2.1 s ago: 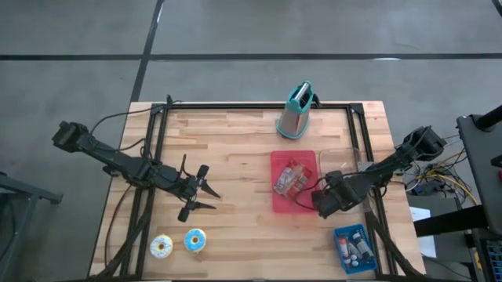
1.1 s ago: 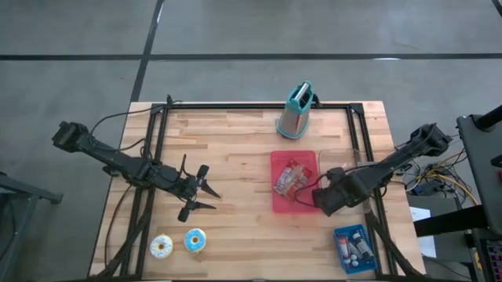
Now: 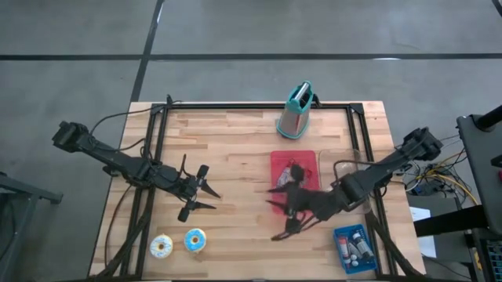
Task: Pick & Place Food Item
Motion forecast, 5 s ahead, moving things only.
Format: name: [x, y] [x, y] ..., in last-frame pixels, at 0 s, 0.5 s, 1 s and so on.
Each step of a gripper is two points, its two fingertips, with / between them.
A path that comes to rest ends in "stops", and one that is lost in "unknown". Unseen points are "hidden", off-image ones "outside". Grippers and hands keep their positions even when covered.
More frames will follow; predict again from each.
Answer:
robot's left gripper: [220, 198]/[216, 209] [220, 198]/[216, 209] [220, 198]/[217, 208] [216, 209]/[211, 218] [203, 227]/[198, 236] [193, 239]/[192, 248] [194, 244]/[195, 254] [195, 243]/[196, 253] [195, 241]/[196, 251] [196, 244]/[197, 251] [198, 249]/[198, 250]
robot's right gripper: [267, 200]/[268, 192] [255, 209]/[254, 204] [250, 207]/[249, 202] [250, 205]/[250, 200] [253, 204]/[252, 200] [252, 201]/[251, 197] stops

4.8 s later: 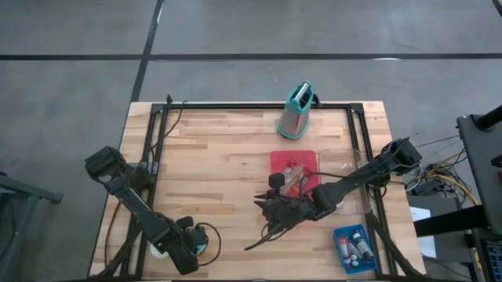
blue frosted donut: [196, 242] [202, 247] [212, 243] [218, 232] [225, 225] [237, 212] stops
robot's left gripper: [197, 248]/[197, 249] [201, 253]/[200, 255] [214, 246]/[213, 247] [214, 239]/[213, 240] [220, 234]/[219, 235] [232, 217]/[231, 218] [234, 215]/[233, 216] [234, 214]/[233, 215] [234, 214]/[233, 215] [235, 214]/[233, 215] [239, 212]/[236, 216]
robot's right gripper: [255, 201]/[255, 197] [255, 201]/[255, 197] [255, 200]/[255, 197] [253, 199]/[254, 190] [254, 210]/[253, 199] [255, 211]/[253, 199] [253, 211]/[251, 200] [245, 214]/[242, 204] [242, 212]/[240, 206] stops

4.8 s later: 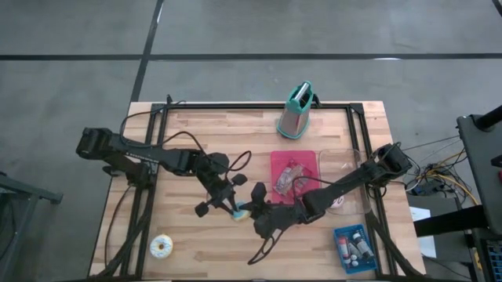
blue frosted donut: [241, 211] [241, 212] [243, 207] [251, 204] [267, 204] [293, 195] [311, 184] [333, 165] [339, 166] [342, 168] [341, 172]
robot's left gripper: [238, 213]/[235, 215] [241, 212]/[234, 218] [242, 211]/[233, 219] [246, 200]/[239, 210] [238, 195]/[230, 206] [229, 190]/[221, 201] [226, 188]/[218, 200] stops
robot's right gripper: [240, 210]/[239, 208] [240, 209]/[240, 207] [241, 208]/[241, 206] [251, 199]/[251, 197] [269, 201]/[269, 198] [298, 200]/[299, 198] [314, 190]/[316, 189] [333, 172]/[336, 172] [339, 175]/[342, 175] [339, 181]/[341, 182] [334, 176]/[336, 177]

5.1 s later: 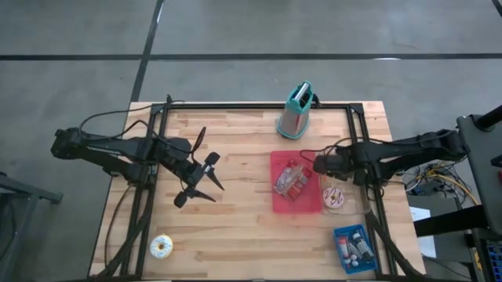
robot's left gripper: [224, 190]/[216, 201] [224, 192]/[216, 202] [225, 192]/[217, 202] [225, 192]/[217, 202] [225, 192]/[217, 202] [223, 193]/[216, 204] [204, 183]/[205, 192] [181, 194]/[185, 202] [167, 215]/[173, 224] [164, 233]/[170, 241] [162, 244]/[169, 252]
robot's right gripper: [330, 175]/[332, 176] [329, 176]/[332, 176] [326, 176]/[334, 177] [328, 179]/[337, 181] [324, 173]/[331, 174] [301, 155]/[306, 153] [280, 165]/[283, 161] [269, 174]/[272, 169] [267, 173]/[269, 169] stops

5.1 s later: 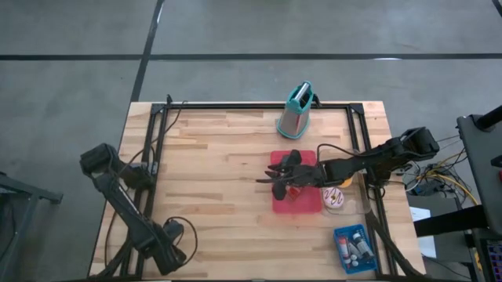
white donut with blue drizzle: hidden hidden hidden hidden hidden [183, 233] [196, 204] [199, 193] [218, 199] [227, 196] [233, 190]
robot's left gripper: [161, 245]/[168, 253] [162, 250]/[169, 258] [162, 249]/[169, 257] [164, 251]/[165, 252] [165, 252]/[165, 253] [177, 246]/[178, 247] [194, 211]/[195, 212] [193, 197]/[193, 199] [209, 214]/[209, 216] [226, 193]/[225, 195] [225, 191]/[224, 192]

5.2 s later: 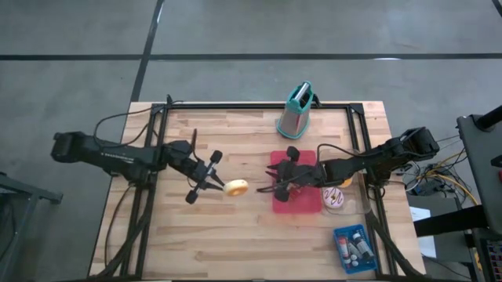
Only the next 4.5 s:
white donut with blue drizzle: [235, 188] [246, 186] [246, 186] [246, 186] [245, 186] [245, 188] stops
robot's right gripper: [265, 171]/[267, 168] [265, 171]/[266, 168] [263, 172]/[265, 166] [263, 175]/[265, 165] [259, 185]/[260, 176] [257, 184]/[258, 174] [259, 192]/[258, 183] [257, 192]/[257, 182] [255, 191]/[255, 181] [259, 194]/[258, 185]

